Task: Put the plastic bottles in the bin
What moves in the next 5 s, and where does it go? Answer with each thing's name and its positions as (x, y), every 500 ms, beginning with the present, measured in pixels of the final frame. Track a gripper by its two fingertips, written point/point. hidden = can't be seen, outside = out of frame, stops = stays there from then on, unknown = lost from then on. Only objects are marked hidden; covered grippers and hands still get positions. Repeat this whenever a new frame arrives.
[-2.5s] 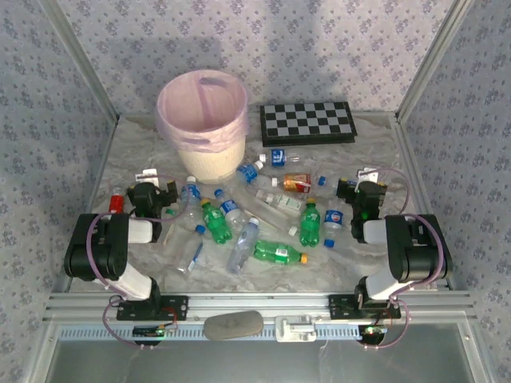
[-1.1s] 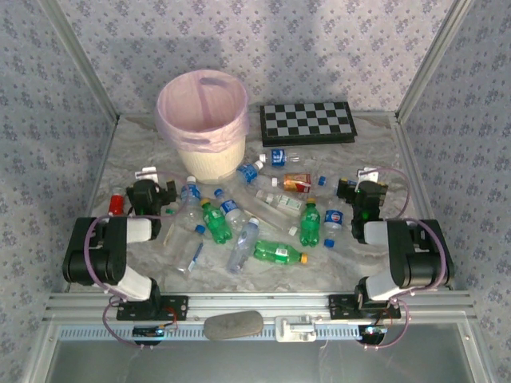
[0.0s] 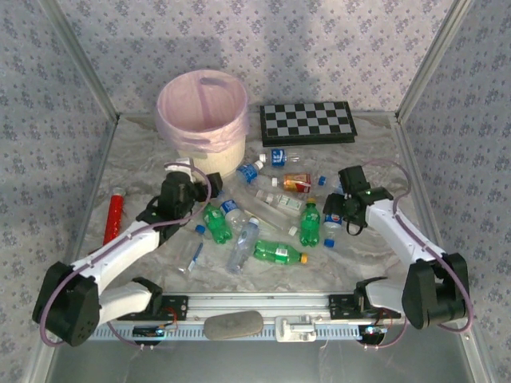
clear Pepsi bottle with blue cap: (333, 221) (332, 221) (333, 215) (314, 184) (293, 170) (284, 169) (279, 164) (253, 148) (216, 104) (202, 86) (204, 99)
robot's left gripper: (189, 180)/(215, 175) (221, 181)/(246, 178) (223, 178)/(248, 176) (247, 174)/(268, 177) (271, 178)/(290, 187) (276, 178)/(292, 184) (280, 177)/(290, 181) (251, 166)/(261, 167) (212, 102)/(225, 103) (195, 98)/(208, 96) (194, 108)/(212, 106)
robot's right gripper: (331, 209)/(354, 217) (326, 210)/(345, 217) (328, 207)/(342, 212) (310, 159)/(322, 165) (285, 158)/(295, 163) (276, 156)/(286, 161) (274, 154)/(289, 162) (296, 137)/(315, 146) (304, 158)/(323, 170) (303, 163)/(321, 175) (307, 167)/(326, 180)

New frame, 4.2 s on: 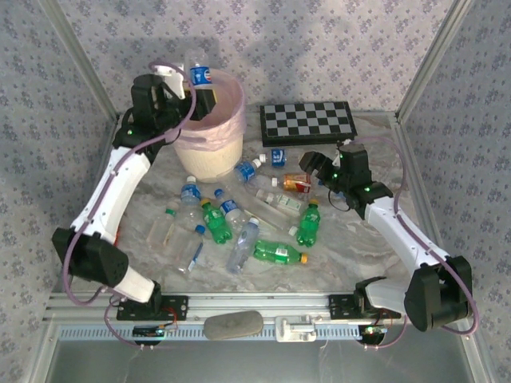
clear Pepsi bottle with blue cap: (200, 79) (202, 91) (204, 99) hidden hidden hidden hidden hidden hidden hidden hidden
clear bottle with green cap: (162, 230) (162, 230) (162, 230) (162, 230) (162, 230) (162, 230) (162, 230) (163, 228) (164, 224) (159, 200) (152, 165)
robot's left gripper: (199, 93)/(212, 93) (198, 104)/(210, 103) (190, 105)/(215, 101) (167, 111)/(197, 109) (135, 189)/(164, 177) (144, 228)/(171, 215) (150, 232)/(175, 218) (157, 235)/(179, 225) (159, 229)/(174, 222) (148, 204)/(163, 197) (150, 152)/(165, 147)
robot's right gripper: (304, 160)/(322, 173) (304, 166)/(323, 179) (307, 168)/(326, 181) (303, 172)/(322, 185) (298, 172)/(317, 184) (298, 172)/(317, 184) (297, 172)/(316, 184) (298, 171)/(317, 184) (298, 171)/(317, 183) (297, 174)/(317, 186) (300, 178)/(320, 190)

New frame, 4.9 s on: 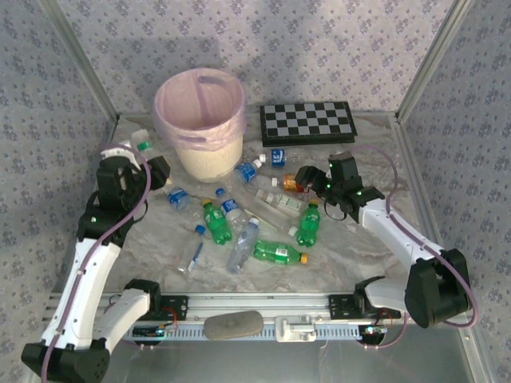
clear water bottle with blue cap: (347, 189) (347, 189) (347, 189) (347, 189) (347, 189) (347, 189) (345, 191) (340, 199) (338, 201) stops
robot's left gripper: (147, 166)/(162, 160) (165, 95)/(180, 92) (192, 89)/(206, 88) (194, 94)/(219, 93) (198, 101)/(227, 104) (217, 144)/(243, 148) (231, 166)/(257, 170) stops
robot's right gripper: (300, 176)/(320, 189) (301, 179)/(322, 191) (301, 180)/(325, 190) (307, 171)/(333, 181) (314, 166)/(342, 173) (328, 166)/(355, 169) (330, 170)/(355, 176) (324, 186)/(350, 193) (324, 192)/(348, 197) (327, 187)/(346, 189) (330, 190)/(344, 191)

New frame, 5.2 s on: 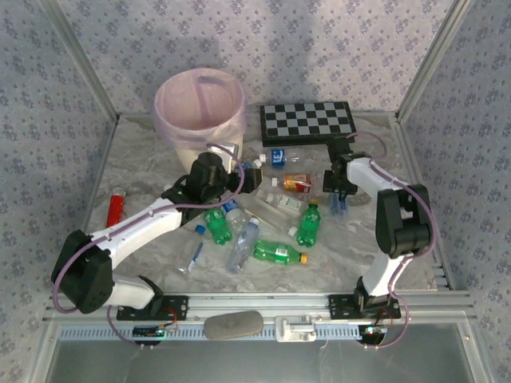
clear water bottle with blue cap: (339, 201) (319, 161) (296, 157) (281, 154) (272, 149) (234, 113) (202, 88) (190, 86) hidden hidden hidden
robot's left gripper: (233, 166)/(258, 171) (260, 161)/(283, 171) (275, 170)/(296, 179) (273, 168)/(289, 172) (273, 164)/(284, 167) (235, 129)/(248, 132) (188, 85)/(204, 86) (186, 106)/(201, 105) (183, 101)/(209, 101) (214, 118)/(243, 130) (257, 164)/(280, 176)
robot's right gripper: (330, 188)/(345, 190) (314, 149)/(327, 153) (286, 141)/(296, 145) (276, 144)/(286, 147) (272, 141)/(289, 147) (299, 137)/(319, 146) (289, 154)/(309, 164) (286, 159)/(307, 169) (287, 161)/(309, 170) (296, 179)/(321, 188) (306, 209)/(326, 219)

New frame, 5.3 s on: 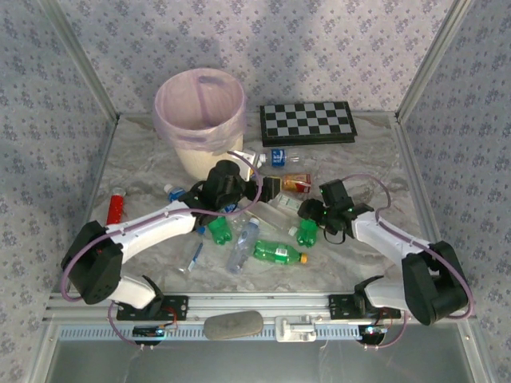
green bottle with yellow cap: (308, 223) (308, 224) (312, 211) (298, 184) (283, 162) (271, 160) (258, 148) (220, 109) (199, 92) (191, 92) hidden
robot's left gripper: (254, 172)/(278, 180) (250, 172)/(275, 179) (247, 172)/(272, 177) (258, 171)/(279, 178) (268, 174)/(285, 180) (274, 174)/(283, 177) (259, 166)/(270, 168) (228, 126)/(242, 130) (184, 95)/(200, 96) (185, 107)/(201, 106) (179, 106)/(204, 105)
robot's right gripper: (303, 212)/(321, 222) (303, 215)/(317, 223) (307, 199)/(320, 206) (296, 152)/(308, 158) (272, 155)/(283, 159) (266, 154)/(277, 156) (272, 150)/(287, 154) (285, 156)/(299, 163) (283, 158)/(297, 168) (281, 159)/(300, 171) (283, 161)/(301, 172)

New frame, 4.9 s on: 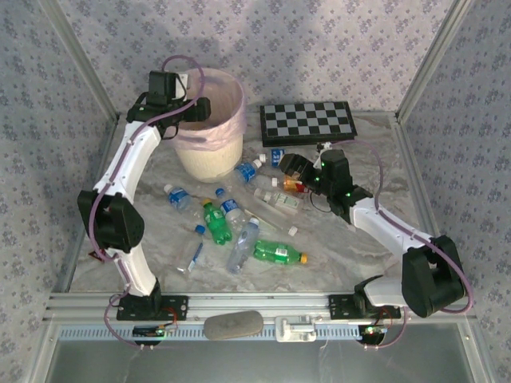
bottle with orange and red label: (295, 183) (295, 183) (295, 183) (295, 182) (295, 180) (294, 178) (294, 174) (292, 161) (279, 164) (273, 165) (272, 164)
robot's left gripper: (180, 108)/(205, 107) (175, 96)/(206, 98) (209, 130)/(236, 137) (233, 170)/(258, 175) (228, 170)/(254, 173) (226, 170)/(252, 173) (228, 171)/(254, 175) (245, 161)/(268, 170) (261, 171)/(280, 181) (267, 174)/(280, 182) (267, 172)/(278, 179)
robot's right gripper: (283, 161)/(301, 172) (282, 160)/(302, 172) (287, 160)/(311, 170) (290, 175)/(313, 187) (292, 170)/(307, 189) (296, 172)/(306, 187) (301, 165)/(309, 177) (297, 150)/(309, 157) (280, 162)/(291, 165) (273, 163)/(283, 165) (271, 158)/(285, 162)

